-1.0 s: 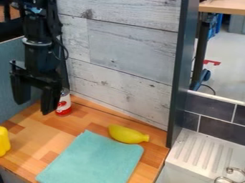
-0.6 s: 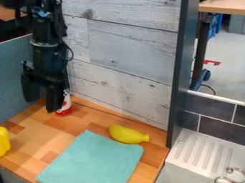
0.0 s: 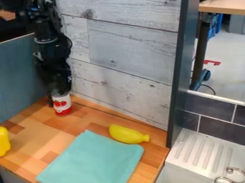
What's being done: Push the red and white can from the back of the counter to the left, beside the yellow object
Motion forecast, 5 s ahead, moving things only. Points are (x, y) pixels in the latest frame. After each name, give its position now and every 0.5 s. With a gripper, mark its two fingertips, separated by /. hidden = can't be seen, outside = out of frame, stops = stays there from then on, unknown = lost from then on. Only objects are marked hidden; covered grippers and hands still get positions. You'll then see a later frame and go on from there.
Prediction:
red and white can: (62, 102) (62, 102) (62, 102) (62, 102) (60, 103) (55, 107) (40, 118) (24, 121) (15, 123) stops
black robot gripper: (47, 90)/(61, 96) (56, 76)/(72, 85) (60, 80)/(77, 89) (64, 82)/(81, 88) (66, 88)/(84, 93) (64, 98)/(83, 102) (54, 112)/(73, 117) (41, 121)/(60, 126) (31, 121)/(51, 126) (30, 111)/(51, 116) (34, 111)/(56, 118)

